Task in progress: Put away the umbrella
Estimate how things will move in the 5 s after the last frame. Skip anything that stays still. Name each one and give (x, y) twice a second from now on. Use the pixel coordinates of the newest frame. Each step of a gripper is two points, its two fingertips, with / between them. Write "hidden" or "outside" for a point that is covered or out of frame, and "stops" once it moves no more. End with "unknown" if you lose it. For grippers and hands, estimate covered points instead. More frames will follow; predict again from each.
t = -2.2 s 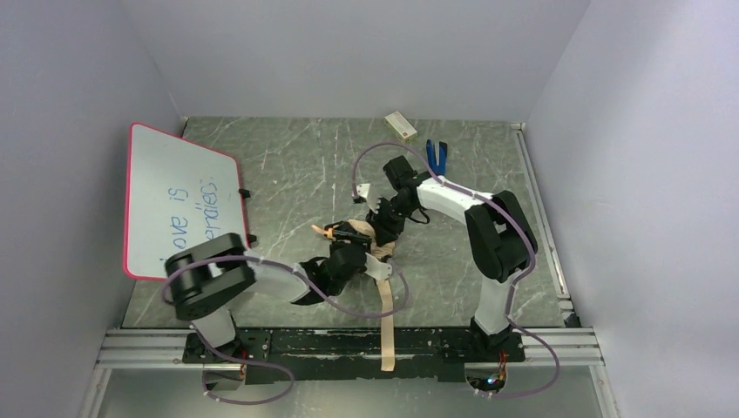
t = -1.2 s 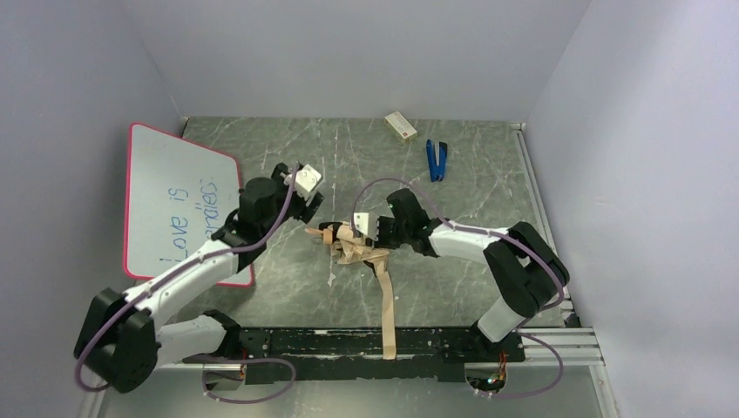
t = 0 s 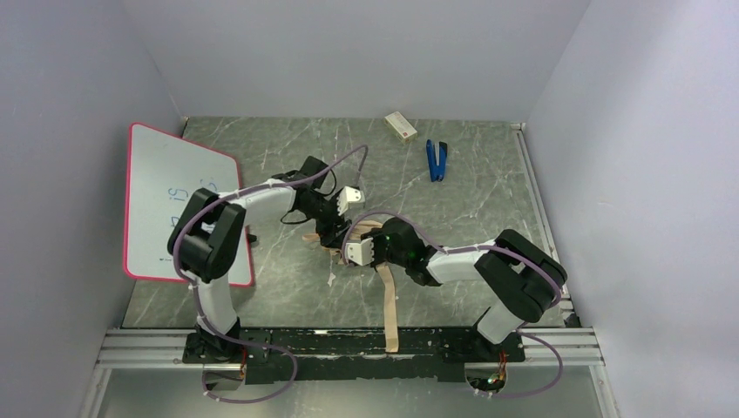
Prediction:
robot's left gripper: (345, 227)/(347, 249) (350, 235)/(351, 248) stops
robot's right gripper: (373, 240)/(373, 231) (372, 240)/(372, 232) (375, 245)/(376, 229) (376, 243)/(390, 225) (382, 251)/(401, 247) (377, 282)/(400, 277) (387, 283)/(394, 281) (370, 291)/(370, 291) (358, 308)/(358, 308) (364, 323)/(366, 321) (364, 329)/(366, 327)

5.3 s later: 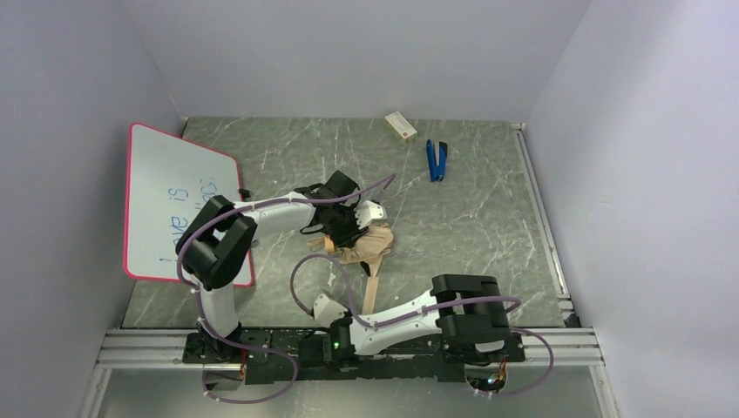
robot's left gripper: (350, 237)/(352, 245) (350, 237)/(352, 245) (350, 235)/(352, 243) (350, 234)/(352, 243) (350, 234)/(352, 243) (350, 233)/(352, 242) (352, 230)/(353, 239) (357, 224)/(358, 233) stops
robot's right gripper: (368, 326)/(368, 326) (374, 326)/(374, 326) (377, 335)/(378, 332) (364, 339)/(369, 329) (358, 327)/(376, 308) (397, 264)/(420, 262) (408, 204)/(430, 209) (390, 174)/(408, 164) (385, 208)/(391, 190) (380, 225)/(382, 204) (376, 233)/(377, 214)

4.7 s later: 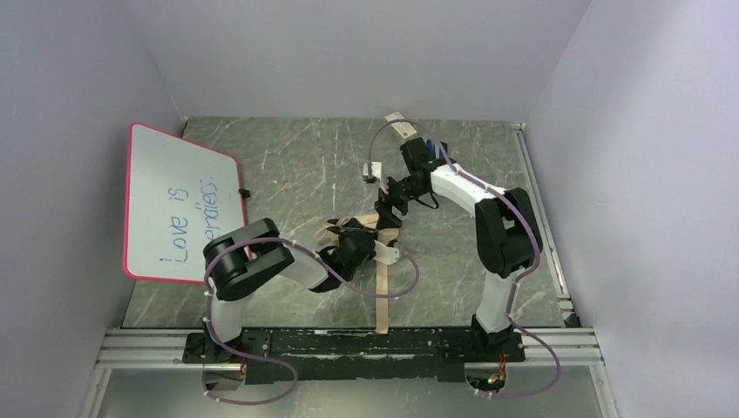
robot's left gripper: (355, 220)/(356, 228) (357, 222)/(357, 230) (352, 202)/(362, 230) (309, 181)/(332, 204) (331, 172)/(347, 200) (352, 187)/(356, 216) (354, 216)/(356, 238) (357, 224)/(358, 241) stops
robot's right gripper: (376, 228)/(377, 207) (376, 229)/(377, 220) (376, 224)/(377, 219) (377, 226)/(377, 221) (376, 224)/(376, 218) (376, 228)/(376, 222) (377, 229)/(376, 223) (376, 230)/(376, 225) (376, 231)/(376, 226) (379, 249)/(379, 234) (383, 247)/(392, 231)

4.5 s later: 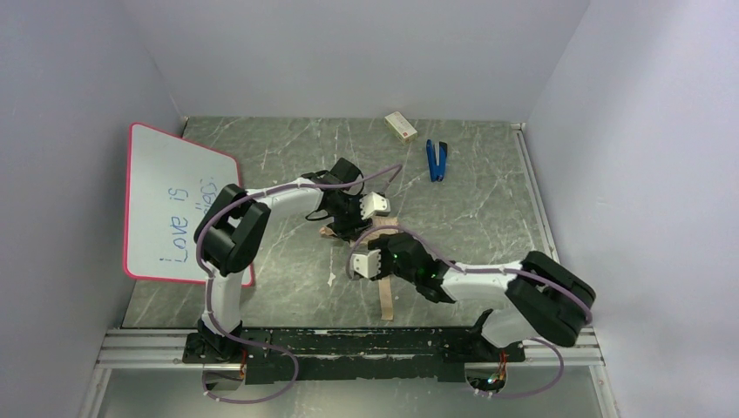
robot's right gripper: (379, 252)/(379, 236) (386, 243)/(397, 227) (421, 196)/(441, 194) (433, 181)/(452, 183) (402, 185)/(416, 176) (393, 216)/(398, 201) (394, 226)/(396, 209) (394, 221)/(396, 201) (388, 238)/(389, 220) (387, 234)/(387, 229) (386, 231)/(386, 228)

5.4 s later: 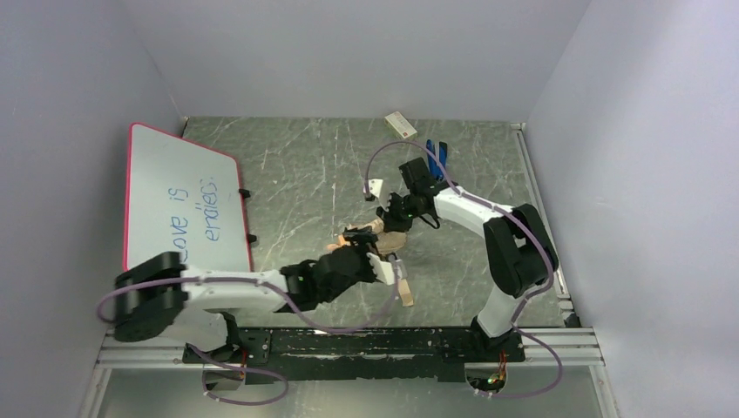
robot's left gripper: (372, 226)/(381, 251) (344, 199)/(356, 224) (361, 190)/(368, 213) (363, 226)/(367, 244) (366, 234)/(368, 251) (368, 219)/(371, 238) (368, 238)/(371, 257) stops
robot's right gripper: (386, 230)/(387, 227) (386, 232)/(387, 228) (388, 240)/(389, 235) (388, 241)/(389, 237) (388, 242)/(389, 238) (386, 243)/(388, 238) (387, 243)/(388, 239) (387, 243)/(388, 239) (386, 253)/(392, 235) (389, 244)/(403, 227) (416, 232)/(434, 233)

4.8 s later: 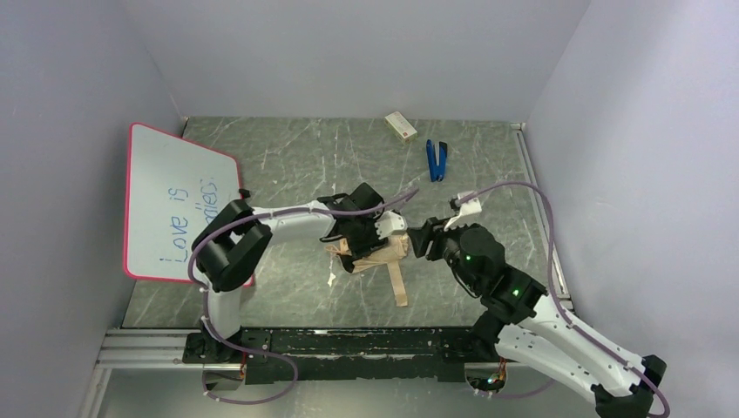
robot's left gripper: (364, 242)/(368, 255) (369, 237)/(372, 250) (370, 237)/(373, 249) (370, 244)/(371, 253) (371, 249)/(370, 256) (371, 251)/(371, 257) (371, 251)/(371, 257) (373, 249)/(372, 258) (365, 249)/(372, 272) (330, 205)/(343, 226) (357, 224)/(361, 238)
robot's right gripper: (409, 228)/(426, 224) (426, 224)/(444, 228) (442, 197)/(463, 204) (398, 176)/(415, 168) (387, 219)/(392, 200) (394, 241)/(396, 219) (393, 248)/(395, 227) (394, 248)/(395, 240) stops

